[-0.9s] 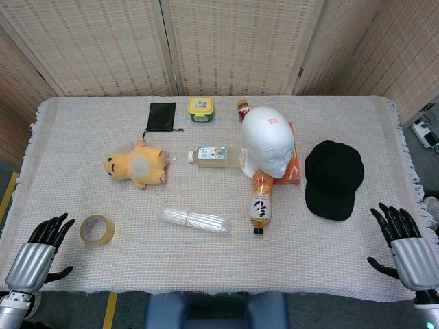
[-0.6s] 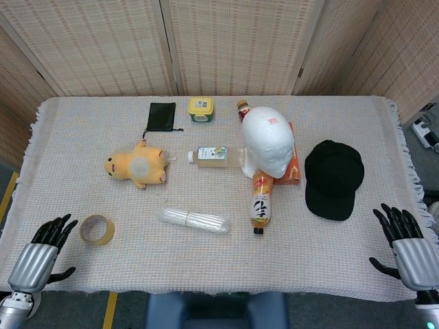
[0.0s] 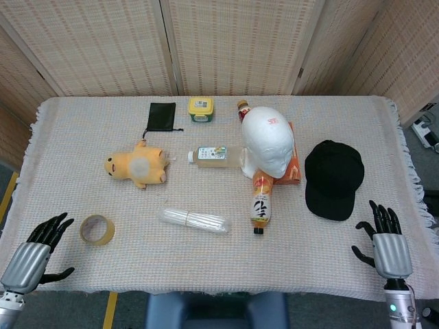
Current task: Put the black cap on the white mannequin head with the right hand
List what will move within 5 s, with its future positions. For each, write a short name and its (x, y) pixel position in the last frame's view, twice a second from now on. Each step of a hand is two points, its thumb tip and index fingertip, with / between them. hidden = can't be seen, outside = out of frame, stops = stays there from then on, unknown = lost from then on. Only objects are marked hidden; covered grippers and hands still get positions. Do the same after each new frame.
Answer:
black baseball cap: (333, 179) (333, 179) (333, 179) (333, 179) (333, 179) (333, 177) (342, 168) (345, 164) (349, 148) (341, 128) (295, 115)
left robot hand: (73, 269)/(73, 219) (73, 268)/(71, 219) (70, 266)/(69, 216) (70, 264)/(69, 214) (72, 263)/(71, 214) (70, 262)/(69, 213) (67, 260)/(63, 211) stops
right robot hand: (353, 247)/(357, 227) (337, 236)/(342, 227) (326, 226)/(335, 214) (324, 220)/(334, 209) (325, 216)/(336, 206) (330, 212)/(340, 202) (345, 202)/(358, 190) (350, 196)/(364, 183) (353, 173)/(369, 163) (343, 147)/(360, 139) (290, 130)/(306, 120)

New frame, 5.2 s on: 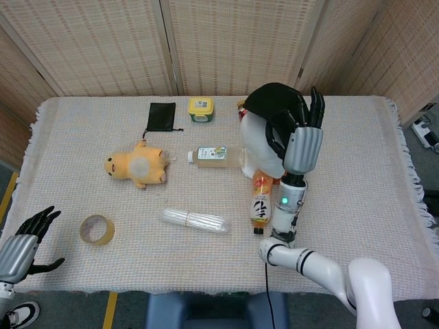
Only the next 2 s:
black baseball cap: (277, 110) (265, 130) (269, 142) stops
right robot hand: (269, 123)/(284, 112) (256, 146)/(261, 132) (252, 151)/(257, 127) (276, 178)/(283, 138) (348, 223)/(356, 178)

